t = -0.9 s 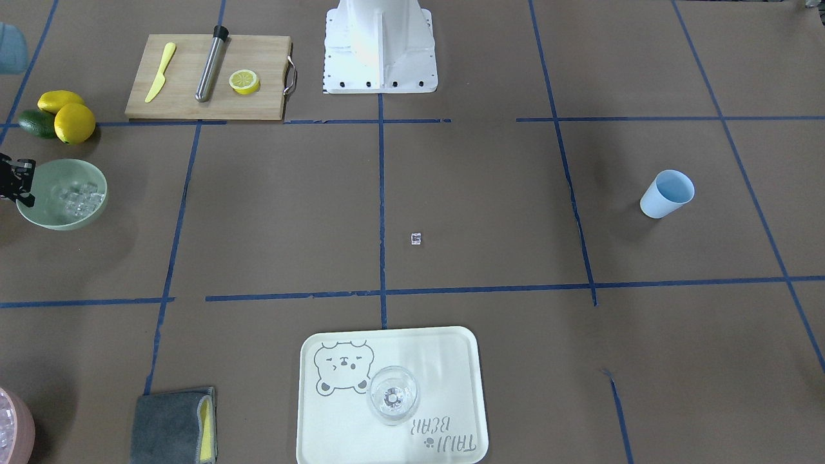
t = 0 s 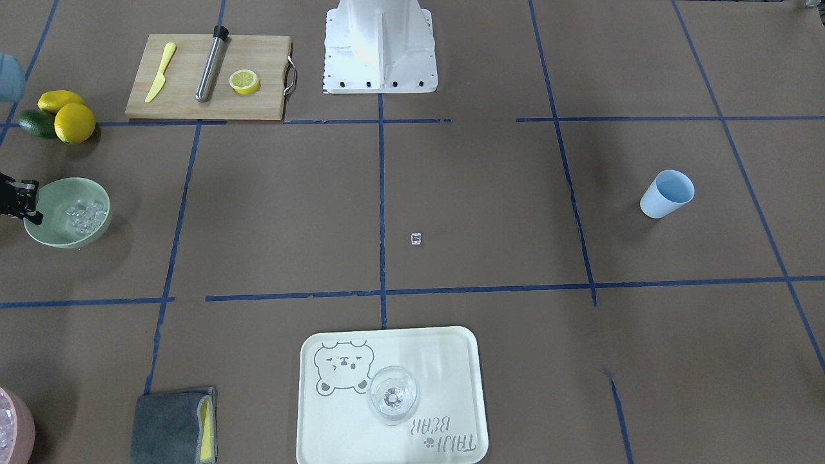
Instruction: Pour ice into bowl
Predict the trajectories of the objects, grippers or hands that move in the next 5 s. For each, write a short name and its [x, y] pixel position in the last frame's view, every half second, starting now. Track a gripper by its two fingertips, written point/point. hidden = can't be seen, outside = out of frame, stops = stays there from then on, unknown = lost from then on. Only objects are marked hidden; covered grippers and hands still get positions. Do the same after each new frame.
robot's right gripper: [39, 221]/[36, 221] [61, 211]/[30, 217] [47, 206]/outside outside outside outside outside outside outside stops

